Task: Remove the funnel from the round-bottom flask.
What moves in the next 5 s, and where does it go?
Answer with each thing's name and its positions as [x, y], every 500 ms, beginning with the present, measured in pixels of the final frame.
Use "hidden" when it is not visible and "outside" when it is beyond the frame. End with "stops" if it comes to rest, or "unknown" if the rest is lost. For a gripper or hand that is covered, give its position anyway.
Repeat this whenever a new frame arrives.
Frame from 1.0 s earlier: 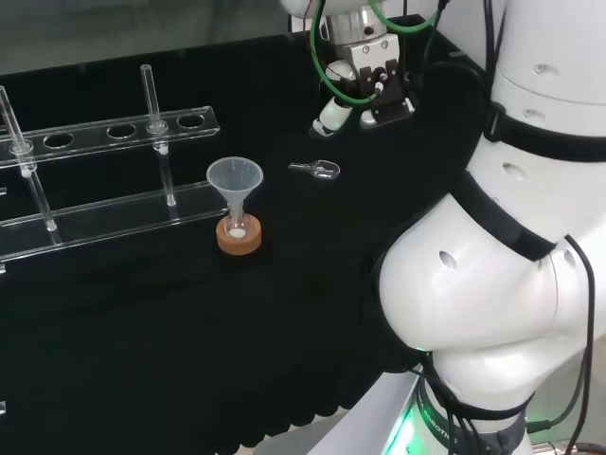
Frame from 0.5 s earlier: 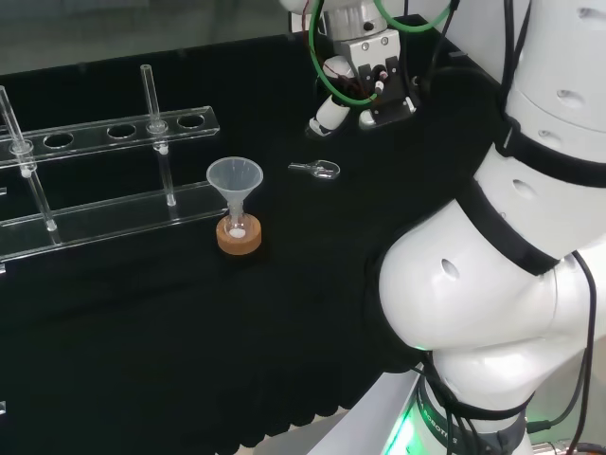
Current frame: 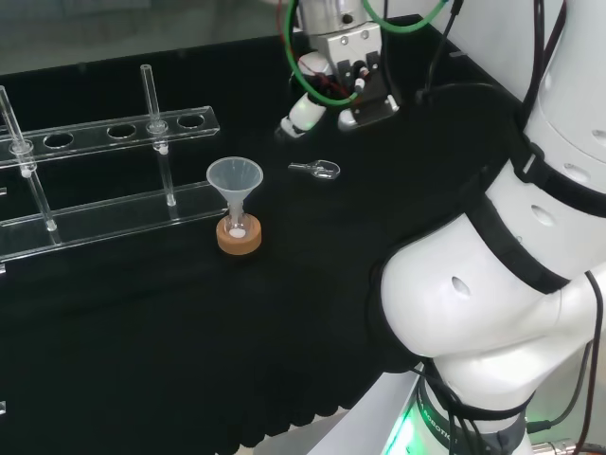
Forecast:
robot's hand: [289, 113] [256, 135] [225, 145] [216, 155] [205, 164] [206, 173] [219, 172] [217, 175] [216, 179] [216, 182] [231, 178]

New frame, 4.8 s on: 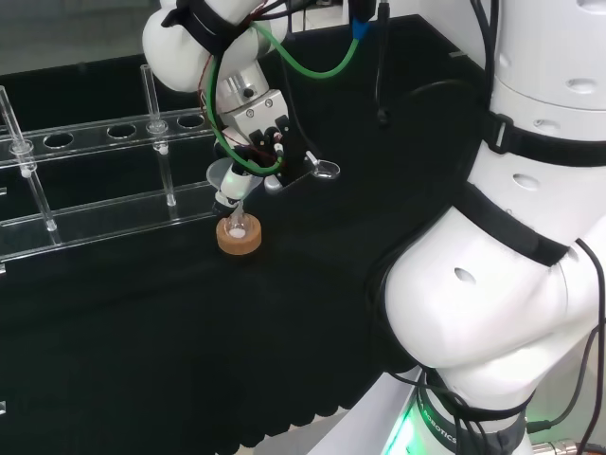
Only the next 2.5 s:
translucent plastic funnel: [235, 183] [234, 180] [233, 177] [232, 170] [231, 156] [229, 142]
robot's hand: [218, 180] [238, 177] [236, 173] [237, 166] [238, 155] [235, 130]

